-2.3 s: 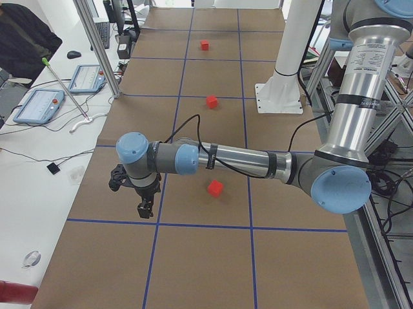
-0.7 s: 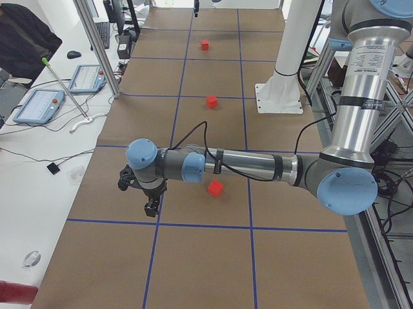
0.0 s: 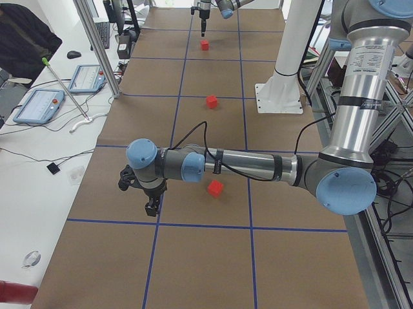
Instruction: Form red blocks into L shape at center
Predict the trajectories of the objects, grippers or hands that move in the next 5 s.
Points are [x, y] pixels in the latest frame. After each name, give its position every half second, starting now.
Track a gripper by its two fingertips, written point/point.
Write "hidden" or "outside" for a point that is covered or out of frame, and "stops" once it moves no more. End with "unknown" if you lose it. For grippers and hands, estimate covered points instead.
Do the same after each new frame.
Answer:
red cube: [205, 45] [205, 45] [203, 45] [202, 46] [196, 57] [195, 69] [196, 81] [198, 92] [200, 94] hidden hidden
robot's left gripper: [157, 212]/[164, 191] [157, 212]/[164, 191] [157, 212]/[164, 191] [157, 212]/[164, 191] [155, 210]/[162, 188] [154, 208]/[161, 187] [154, 208]/[161, 186] [153, 207]/[161, 186] [153, 202]/[160, 181] [165, 167]/[165, 149] [189, 124]/[184, 110]
robot's right gripper: [203, 39]/[203, 34] [206, 44]/[205, 40] [207, 47]/[206, 44] [206, 48]/[205, 45] [197, 56]/[197, 53] [198, 77]/[199, 73] [198, 91]/[200, 87] [200, 94]/[202, 90] [202, 96]/[203, 89] [195, 79]/[197, 73] [189, 57]/[190, 52]

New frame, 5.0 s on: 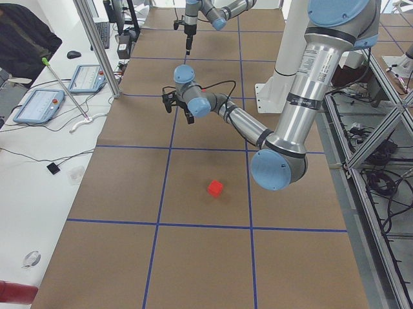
red cube: hidden hidden [212, 102] [211, 102] [211, 102] [207, 99] [199, 93] [191, 86] [189, 86] [191, 88] [192, 90]
robot's left gripper: [189, 124]/[184, 110] [214, 102]/[209, 91] [219, 100]/[215, 89] [217, 104]/[212, 94] [216, 106]/[212, 97] [210, 99]/[208, 93] [202, 88]/[200, 81] [192, 86]/[192, 80] [189, 90]/[190, 84] [192, 92]/[192, 87] [194, 93]/[194, 88]

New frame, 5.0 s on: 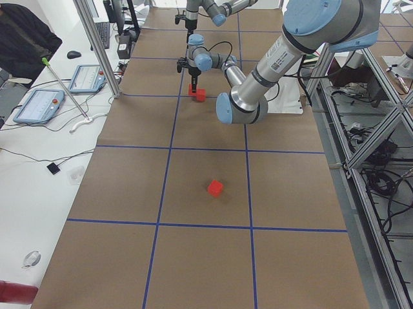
robot's left gripper: [194, 93]/[194, 88] [194, 94]/[195, 89] [194, 95]/[194, 89] [193, 96]/[193, 91] [193, 96]/[193, 91] [193, 96]/[194, 91] [191, 95]/[192, 86] [192, 101]/[193, 90] [192, 137]/[199, 126] [194, 176]/[206, 164] [200, 186]/[211, 173]

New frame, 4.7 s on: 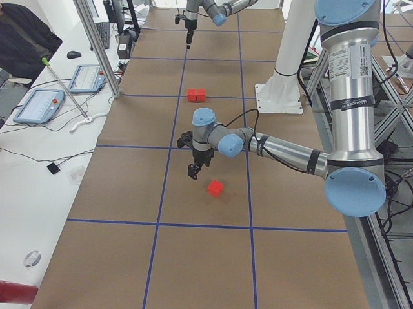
red cube: [215, 188] [215, 188] [215, 188] [215, 188] [215, 186] [211, 176] [206, 146] [201, 114] [191, 100] [190, 96] [190, 93]
robot's left gripper: [196, 182]/[208, 170] [201, 190]/[212, 177] [207, 189]/[217, 175] [210, 191]/[220, 178] [210, 193]/[218, 183] [209, 183]/[213, 175] [201, 149]/[200, 141] [203, 116]/[197, 110] [194, 102]/[187, 99] [195, 97]/[187, 94] [195, 95]/[187, 93]

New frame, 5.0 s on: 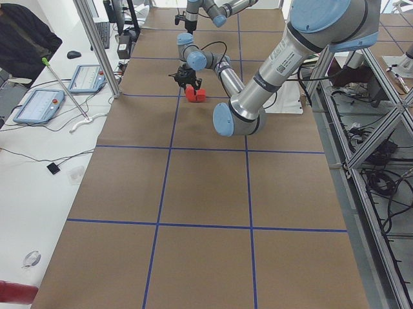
robot's left gripper: [195, 95]/[187, 93] [195, 97]/[187, 95] [194, 99]/[185, 99] [194, 102]/[185, 102] [193, 101]/[185, 101] stops

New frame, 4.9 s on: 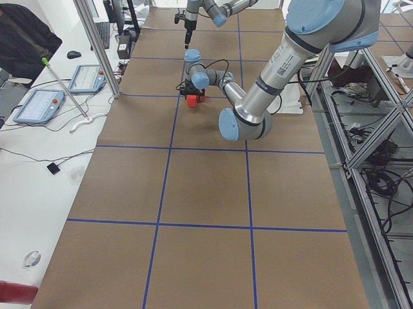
robot's left gripper: [198, 101]/[187, 100] [200, 99]/[186, 98] [207, 105]/[192, 103] [217, 126]/[204, 119] [213, 153]/[204, 139] [197, 192]/[195, 172] [186, 216]/[185, 193] [184, 206]/[183, 183] [188, 207]/[186, 184] [190, 209]/[188, 186] [189, 201]/[187, 178]
robot's right gripper: [187, 50]/[189, 44] [187, 50]/[189, 44] [187, 50]/[189, 44] [187, 45]/[189, 39] [187, 25]/[189, 21] [190, 8]/[191, 2] [193, 4]/outside [194, 1]/outside [195, 1]/outside [196, 3]/outside [196, 4]/outside

